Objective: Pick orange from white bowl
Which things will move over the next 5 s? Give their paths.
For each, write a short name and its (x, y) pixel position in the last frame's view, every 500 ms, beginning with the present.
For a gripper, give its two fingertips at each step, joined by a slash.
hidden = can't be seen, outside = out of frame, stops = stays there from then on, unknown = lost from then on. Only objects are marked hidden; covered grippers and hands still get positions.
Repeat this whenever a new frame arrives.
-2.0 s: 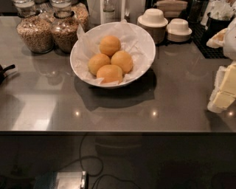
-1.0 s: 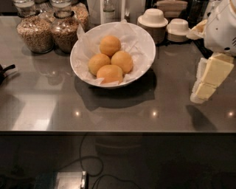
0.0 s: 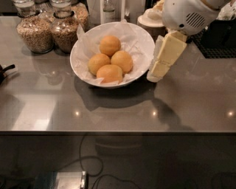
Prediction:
robot gripper: (152, 80)/(148, 16) (136, 76)/(139, 13) (124, 73)/(132, 14) (110, 67)/(125, 17) (101, 60)/(123, 22) (101, 59)/(124, 24) (100, 57)/(126, 24) (95, 49)/(126, 24) (93, 47)/(126, 24) stops

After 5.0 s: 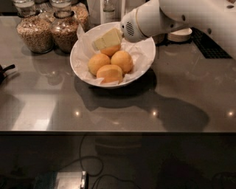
robot gripper: (94, 47)/(125, 24) (95, 49)/(123, 28) (98, 50)/(122, 32) (98, 49)/(123, 32) (98, 49)/(122, 32) (97, 50)/(121, 33) (95, 50)/(120, 33) (95, 50)/(118, 35) (98, 50)/(118, 37) (100, 49)/(117, 37) (95, 51)/(115, 37)

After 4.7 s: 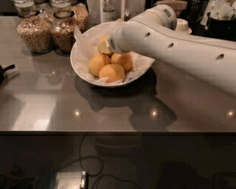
orange: (109, 46) (108, 46) (108, 46) (108, 46) (107, 45) (105, 44) (109, 41) (115, 36) (116, 38) (115, 42) (113, 45)
robot gripper: (100, 49)/(116, 37) (93, 52)/(115, 37) (87, 55)/(112, 38) (85, 56)/(109, 39) (89, 53)/(109, 38) (94, 49)/(110, 38) (98, 44)/(113, 34) (102, 39)/(118, 30) (103, 42)/(119, 32) (102, 47)/(118, 36) (102, 49)/(117, 39)

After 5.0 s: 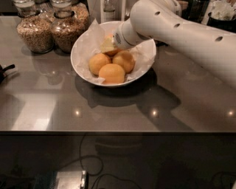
robot gripper: (102, 49)/(117, 39) (102, 49)/(117, 39) (102, 49)/(117, 39) (102, 49)/(117, 39) (97, 50)/(118, 38) (94, 53)/(120, 36) (93, 56)/(119, 36) (91, 59)/(117, 35) (94, 57)/(115, 37) (97, 55)/(113, 39) (97, 55)/(113, 39)

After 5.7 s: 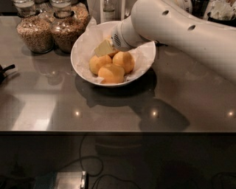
robot gripper: (96, 54)/(113, 38) (96, 54)/(115, 38) (93, 54)/(117, 36) (98, 50)/(114, 37) (106, 41)/(111, 36) (104, 40)/(110, 35) (100, 44)/(115, 32) (102, 47)/(118, 36) (104, 51)/(120, 39) (104, 50)/(120, 38) (103, 48)/(118, 38)

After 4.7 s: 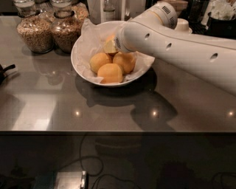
orange: (115, 45) (113, 44) (112, 45) (113, 45) (115, 45) (118, 45) (122, 42) (112, 39) (99, 36) (95, 33) (93, 31)
robot gripper: (104, 49)/(119, 38) (102, 48)/(117, 38) (101, 49)/(117, 38) (102, 49)/(117, 38) (104, 49)/(119, 39) (106, 48)/(121, 38) (110, 45)/(125, 36) (98, 43)/(113, 32) (84, 44)/(99, 28) (79, 41)/(92, 25) (77, 40)/(90, 24)

